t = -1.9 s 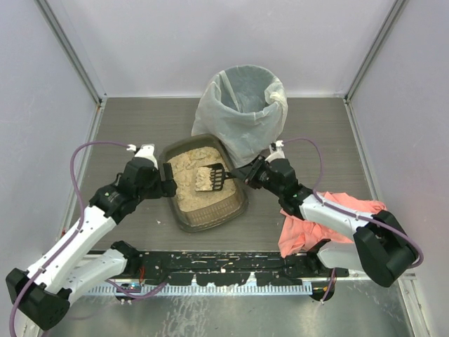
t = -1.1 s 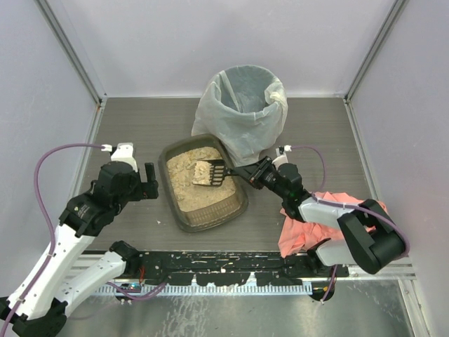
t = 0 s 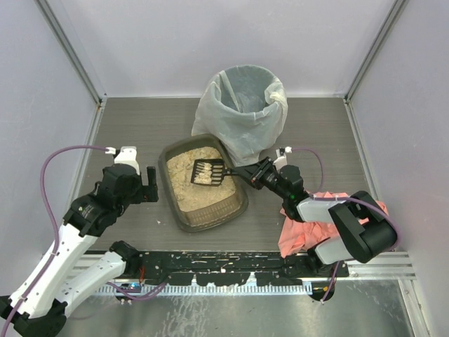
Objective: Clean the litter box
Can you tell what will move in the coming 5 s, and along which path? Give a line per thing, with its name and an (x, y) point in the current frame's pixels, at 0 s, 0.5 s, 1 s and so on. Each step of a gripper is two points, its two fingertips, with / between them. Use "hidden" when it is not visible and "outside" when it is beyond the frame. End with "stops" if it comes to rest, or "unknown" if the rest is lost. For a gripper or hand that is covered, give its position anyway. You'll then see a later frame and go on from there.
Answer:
black slotted litter scoop: (213, 172) (211, 172) (210, 172) (209, 172) (208, 173) (210, 170) (209, 170) (209, 159) (214, 130) (226, 111) (237, 98)
robot's left gripper: (128, 187)/(156, 186) (130, 186)/(158, 187) (131, 186)/(159, 187) (132, 186)/(159, 187) (132, 186)/(160, 187) (134, 186)/(161, 187) (134, 186)/(162, 188) stops
robot's right gripper: (235, 169)/(236, 171) (233, 168)/(234, 169) (232, 167)/(233, 169) (230, 166)/(231, 168) (230, 167)/(231, 169) (229, 167)/(230, 168) (231, 165)/(232, 167) (230, 164)/(231, 166) (234, 139)/(235, 141) (272, 89)/(273, 91) (286, 79)/(288, 80)

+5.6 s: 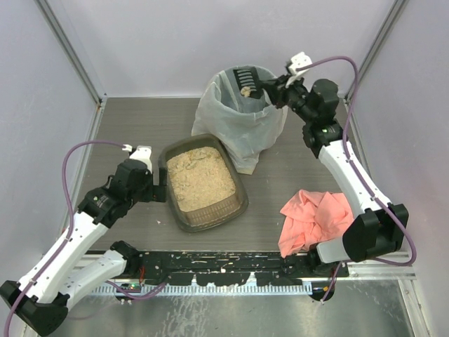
black slotted litter scoop: (250, 83) (245, 75) (257, 76) (248, 111) (226, 149) hidden hidden (203, 150) (203, 152) hidden hidden
robot's left gripper: (139, 187)/(166, 189) (139, 186)/(166, 189) (138, 186)/(165, 188) (138, 184)/(165, 183) (146, 179)/(172, 176) (143, 182)/(169, 178) (124, 189)/(147, 179) (118, 197)/(141, 186) stops
robot's right gripper: (264, 83)/(267, 81) (250, 74)/(254, 71) (264, 76)/(268, 75) (263, 105)/(266, 104) (238, 144)/(241, 143) (203, 147)/(207, 145) (195, 146)/(198, 143) (192, 150)/(194, 148) stops

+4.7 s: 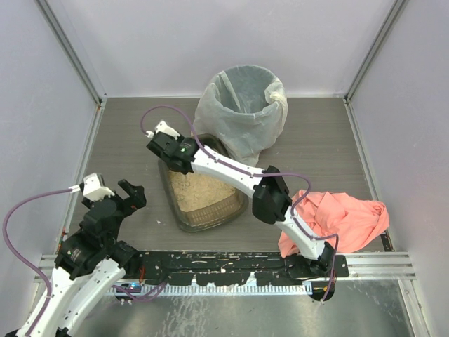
black slotted litter scoop: hidden hidden hidden (207, 162) (209, 163) (210, 165) (212, 169) (213, 172) (213, 169) (216, 166) (220, 165)
robot's left gripper: (118, 197)/(141, 186) (118, 197)/(142, 186) (121, 197)/(146, 187) (124, 196)/(148, 187) (125, 196)/(150, 187) (129, 194)/(154, 187) (130, 192)/(156, 185) (129, 189)/(155, 183) stops
robot's right gripper: (193, 152)/(196, 149) (189, 153)/(192, 151) (193, 152)/(196, 150) (202, 150)/(206, 149) (211, 152)/(215, 151) (215, 155)/(218, 156) (219, 161)/(222, 162) (222, 166)/(225, 167) (224, 164)/(227, 166) (233, 162)/(235, 163) (241, 161)/(242, 163)

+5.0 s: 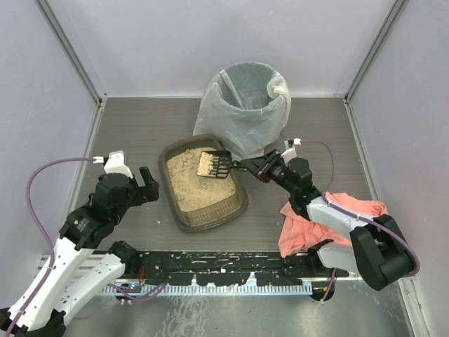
black slotted litter scoop: (220, 165) (215, 168) (215, 167) (213, 168) (216, 168) (214, 169) (213, 170) (211, 160) (217, 125) (237, 83) (246, 82)
robot's right gripper: (241, 162)/(242, 163) (240, 164)/(240, 165) (239, 163)/(240, 165) (237, 163)/(237, 164) (238, 164)/(239, 165) (239, 164)/(240, 166) (235, 164)/(235, 166) (237, 159)/(238, 161) (236, 120)/(237, 122) (274, 78)/(275, 80) (284, 72)/(286, 73)

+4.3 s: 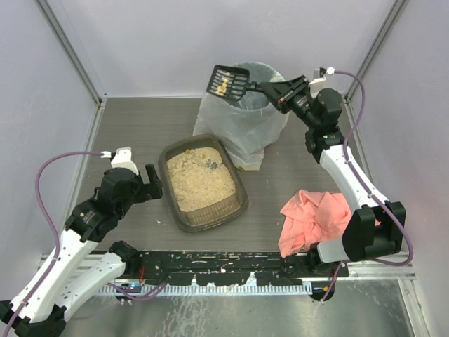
black slotted litter scoop: (234, 84) (243, 83) (253, 82) (248, 83) (235, 85) (225, 122) (218, 158) (214, 163) (212, 165) (210, 168) (210, 171)
robot's left gripper: (135, 186)/(161, 182) (134, 186)/(160, 183) (135, 187)/(162, 184) (135, 187)/(162, 184) (136, 188)/(162, 185) (136, 187)/(162, 183) (164, 162)/(189, 168) (196, 145)/(216, 161) (212, 145)/(225, 161) (219, 149)/(223, 154) (220, 150)/(224, 154)
robot's right gripper: (262, 85)/(262, 87) (283, 73)/(285, 75) (276, 77)/(279, 76) (267, 79)/(271, 77) (267, 66)/(271, 64) (229, 122)/(233, 120) (225, 146)/(228, 145) (220, 149)/(223, 148) (218, 148)/(221, 147) (217, 149)/(220, 148) (217, 144)/(223, 142)

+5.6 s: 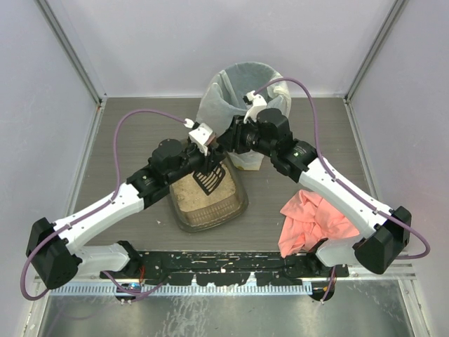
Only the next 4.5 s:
black slotted litter scoop: (211, 173) (213, 171) (214, 171) (219, 162) (215, 157) (209, 152) stops
robot's left gripper: (220, 150)/(224, 154) (220, 148)/(224, 152) (206, 144)/(225, 156) (158, 165)/(182, 169) (146, 190)/(169, 189) (139, 193)/(162, 191) (125, 192)/(149, 190) stops
robot's right gripper: (219, 139)/(224, 138) (219, 141)/(222, 141) (223, 141)/(226, 141) (226, 140)/(229, 140) (216, 137)/(220, 136) (206, 132)/(210, 131) (205, 132)/(209, 131) (206, 131)/(210, 130) (204, 133)/(207, 131) (202, 134)/(205, 132)

